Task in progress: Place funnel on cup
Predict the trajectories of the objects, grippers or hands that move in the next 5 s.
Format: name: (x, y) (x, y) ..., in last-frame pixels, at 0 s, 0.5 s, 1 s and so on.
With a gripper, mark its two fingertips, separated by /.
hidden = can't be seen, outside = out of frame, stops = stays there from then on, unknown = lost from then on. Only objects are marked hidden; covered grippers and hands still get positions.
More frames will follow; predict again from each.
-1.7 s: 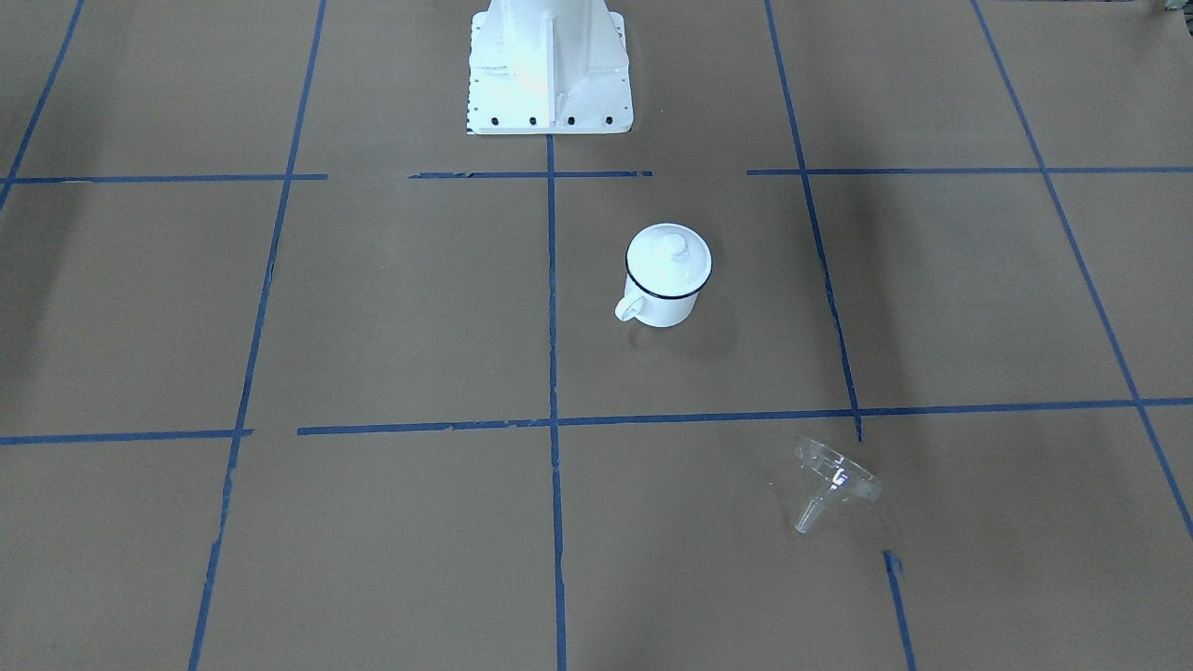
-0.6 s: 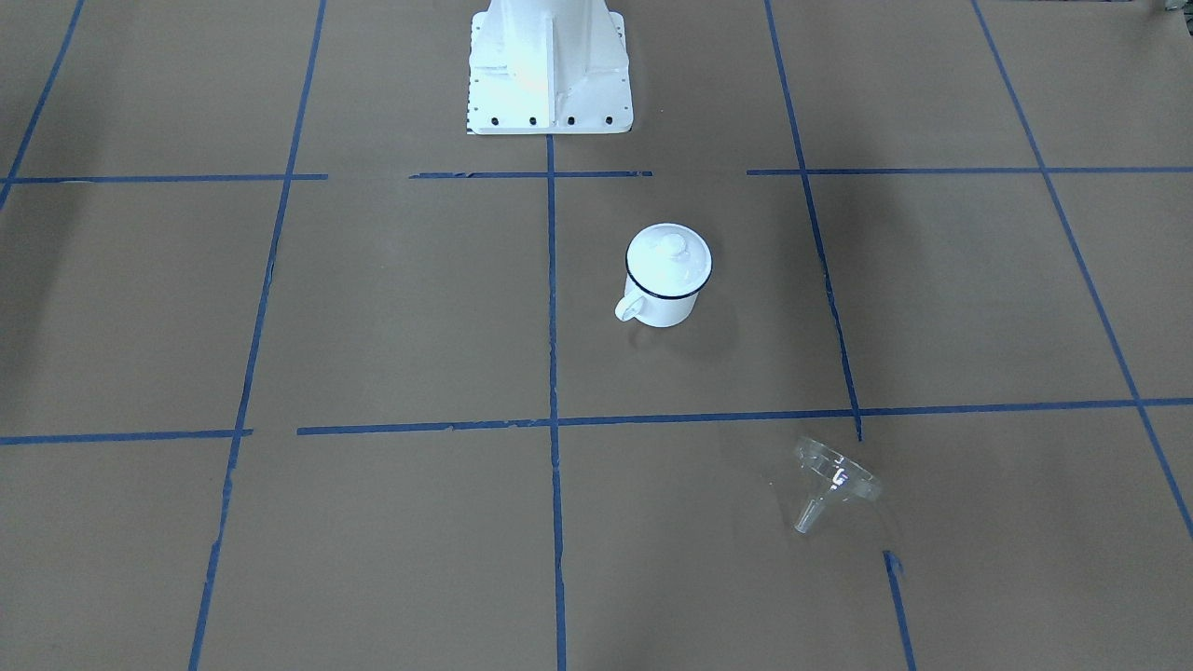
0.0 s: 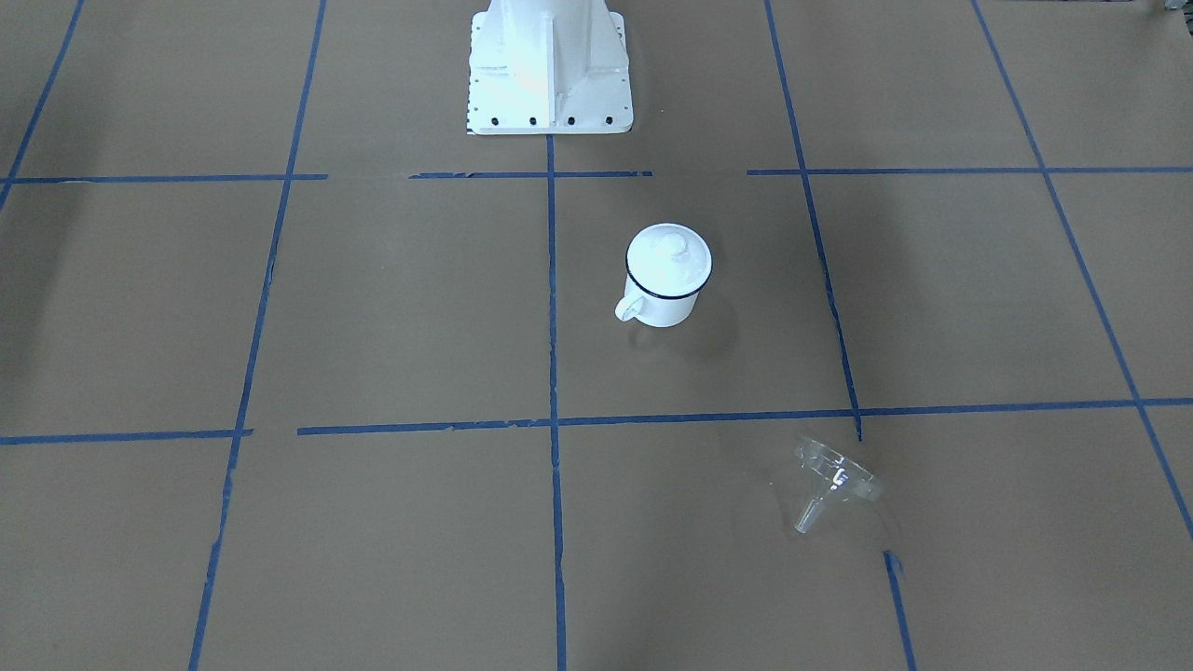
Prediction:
white round lid: (667, 257) (667, 257) (667, 257) (667, 257) (667, 257) (667, 257) (667, 257) (667, 257) (685, 251) (704, 243) (725, 238)
robot's left gripper: outside (1065, 237)/(979, 226) (861, 234)/(779, 219) (770, 235)/(694, 221) (716, 249)/(646, 243) (704, 255)/(649, 252) (700, 256)/(653, 252) (696, 252)/(649, 248) (682, 249)/(657, 246) (687, 238)/(661, 235) (744, 222)/(715, 220)

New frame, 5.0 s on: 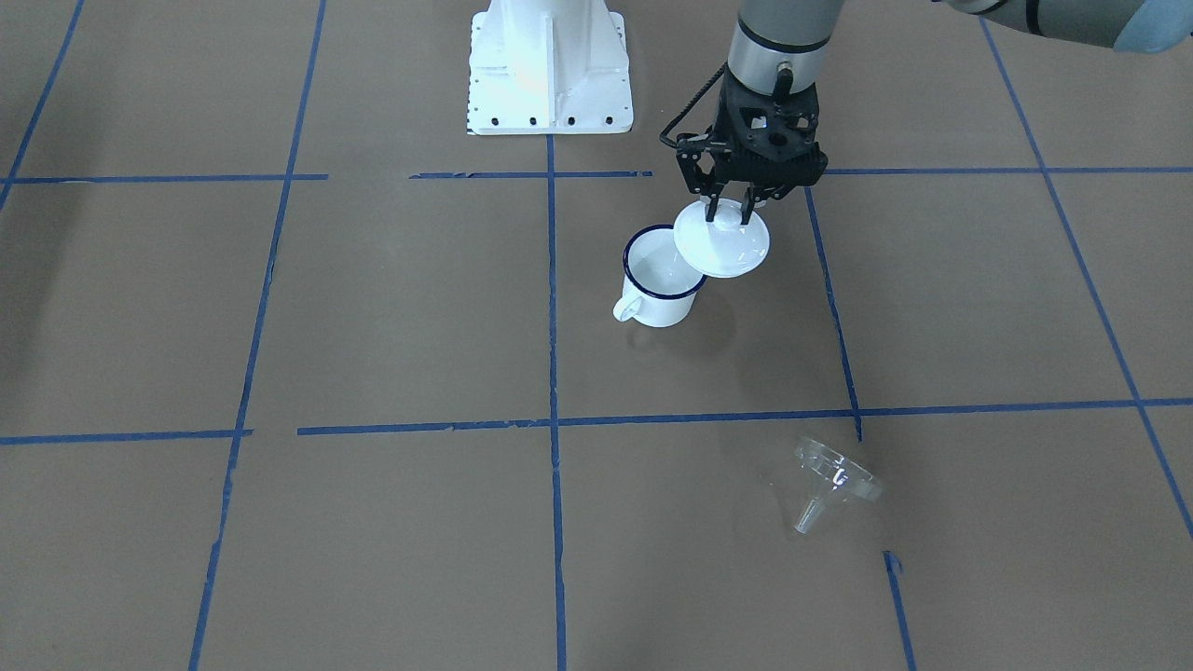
white round lid: (721, 237) (767, 254) (785, 272) (781, 291) (778, 310) stops
robot's left gripper: (739, 221)/(710, 219) (806, 235)/(777, 232) (793, 273)/(767, 270) (796, 298)/(771, 296) (814, 301)/(763, 296) (854, 323)/(783, 322) (850, 387)/(793, 397) (851, 434)/(801, 447) (840, 466)/(795, 480) (822, 483)/(807, 487) (831, 490)/(828, 491)

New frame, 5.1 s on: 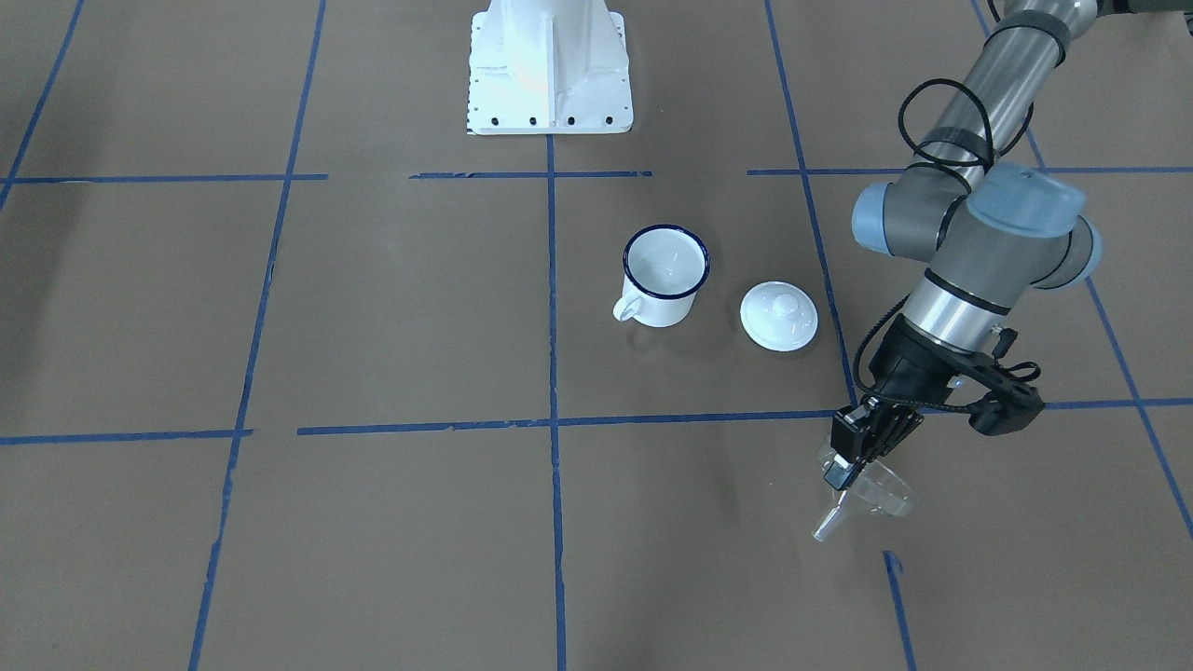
clear plastic funnel: (861, 490) (868, 403) (857, 321) (807, 253) (766, 227) (732, 230) (698, 232) (683, 240) (674, 248) (667, 255) (667, 255)
robot's left gripper: (836, 487)/(833, 488) (840, 401)/(837, 401) (841, 309)/(837, 309) (781, 237)/(777, 237) (704, 207)/(699, 207) (667, 217)/(662, 218) (651, 232)/(646, 232) (638, 235)/(631, 235) (654, 240)/(618, 241) (678, 232)/(606, 231) (717, 262)/(640, 254)

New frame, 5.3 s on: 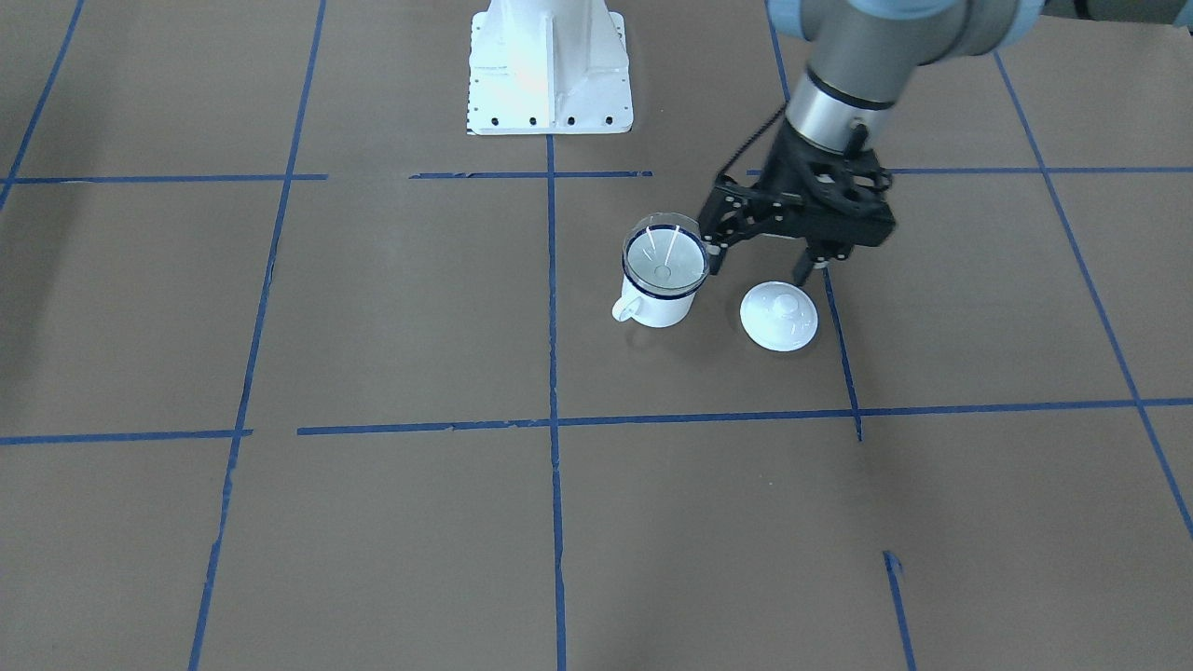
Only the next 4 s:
robot's left gripper: (796, 284)/(718, 272) (1057, 314)/(972, 298) outside/(1180, 265) outside outside outside outside stops

